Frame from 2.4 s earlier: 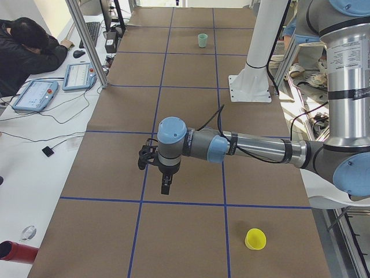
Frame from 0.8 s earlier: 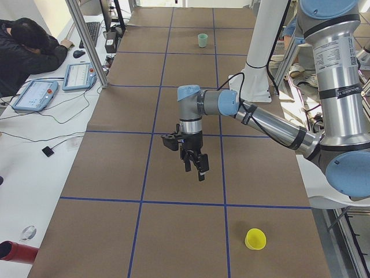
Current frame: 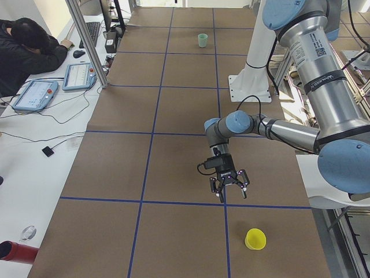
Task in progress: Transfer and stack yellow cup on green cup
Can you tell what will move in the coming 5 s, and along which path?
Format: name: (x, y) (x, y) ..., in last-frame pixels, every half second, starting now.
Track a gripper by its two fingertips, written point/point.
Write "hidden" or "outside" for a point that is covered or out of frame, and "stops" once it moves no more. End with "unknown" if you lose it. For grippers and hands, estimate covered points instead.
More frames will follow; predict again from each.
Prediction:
yellow cup: (255, 239) (255, 239) (255, 239) (255, 239) (255, 239) (256, 240) (256, 240) (257, 241) (258, 243) (260, 246) (238, 238)
robot's left gripper: (245, 200)/(224, 204) (250, 211)/(229, 217) (253, 214)/(234, 221) (255, 221)/(236, 229) (257, 229)/(238, 237) (259, 235)/(241, 244) (263, 235)/(244, 243) (265, 237)/(247, 245) (267, 242)/(249, 251) (268, 249)/(254, 256) (272, 252)/(257, 258)

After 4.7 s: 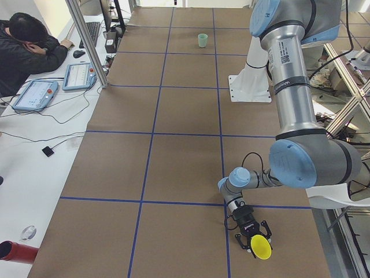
yellow cup: (260, 247) (227, 234) (193, 221) (160, 203) (130, 155) (130, 133) (140, 119) (152, 110) (167, 106) (177, 99) (185, 91)
robot's left gripper: (271, 251)/(256, 258) (268, 254)/(252, 260) (227, 249)/(210, 252) (165, 212)/(152, 211) (130, 163)/(121, 158) (122, 138)/(121, 128) (133, 125)/(136, 113) (148, 117)/(154, 107) (164, 111)/(172, 103) (174, 104)/(182, 97) (186, 97)/(194, 90)
robot's right gripper: (175, 9)/(175, 5) (176, 9)/(175, 5) (176, 9)/(176, 5) (176, 9)/(175, 5) (176, 9)/(175, 5) (175, 8)/(175, 4) (176, 9)/(175, 6) (175, 13)/(174, 10) (169, 25)/(170, 23) (174, 47)/(175, 45) (180, 61)/(180, 59)

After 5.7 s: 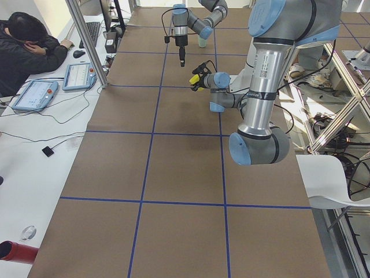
yellow cup: (196, 81) (196, 78) (197, 75) stops
robot's left gripper: (192, 86)/(200, 80) (193, 83)/(200, 77) (193, 80)/(201, 74) (194, 78)/(201, 72) stops
robot's right gripper: (182, 69)/(183, 67) (187, 70)/(187, 68) (187, 72)/(187, 70) (190, 72)/(190, 70) (192, 72)/(192, 70) (193, 72)/(193, 71) (196, 73)/(196, 72) (198, 74)/(198, 73) stops

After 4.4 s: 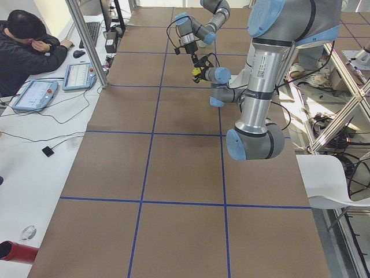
yellow cup: (198, 73) (198, 73) (199, 73) (199, 73) (198, 72) (198, 72) (188, 65) (177, 57) (167, 49) (172, 37) (176, 26)
robot's left gripper: (194, 77)/(202, 70) (195, 77)/(203, 70) (196, 77)/(203, 70) (196, 76)/(203, 70) (195, 76)/(205, 68) (195, 77)/(205, 67) (195, 77)/(205, 68) (193, 76)/(203, 67) (180, 83)/(189, 73) (152, 103)/(160, 93) (131, 133)/(139, 120)
robot's right gripper: (199, 75)/(199, 74) (199, 75)/(199, 74) (199, 75)/(199, 74) (199, 74)/(199, 74) (199, 74)/(199, 74) (198, 73)/(198, 73) (192, 69)/(192, 69) (178, 63)/(178, 63) (165, 48)/(165, 48) (167, 35)/(167, 34) (175, 25)/(175, 25)

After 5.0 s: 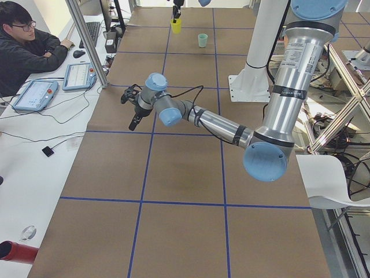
yellow cup: (176, 25) (183, 26) (191, 27) (198, 27) (200, 29) (201, 30) (201, 32) (202, 37) stops
robot's left gripper: (132, 130)/(140, 118) (126, 153)/(135, 139) (126, 162)/(135, 147) (127, 163)/(136, 148) (127, 163)/(136, 148) (127, 163)/(136, 148) (127, 163)/(136, 148) (127, 163)/(136, 148) (127, 164)/(136, 149) (121, 186)/(133, 169) (128, 216)/(139, 196)
robot's right gripper: (174, 26)/(174, 26) (181, 21)/(181, 21) (189, 23)/(189, 23) (196, 29)/(196, 28) (197, 30)/(197, 30) (198, 31)/(198, 31) (198, 33)/(198, 32) (198, 34)/(197, 32) (199, 34)/(196, 30) (192, 27)/(190, 22) (184, 20)/(183, 14)

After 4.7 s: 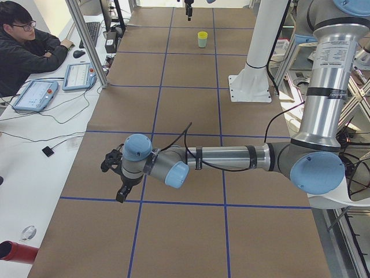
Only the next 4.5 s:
robot's left gripper: (124, 199)/(135, 181) (131, 223)/(141, 202) (135, 225)/(144, 203) (151, 216)/(157, 194) (159, 205)/(164, 184) (162, 197)/(166, 176) stops
robot's right gripper: (188, 24)/(186, 19) (182, 19)/(182, 13) (180, 17)/(179, 13) (180, 14)/(180, 10) (182, 14)/(183, 10) (183, 14)/(184, 11) (183, 13)/(184, 10) (184, 10)/(184, 7) stops

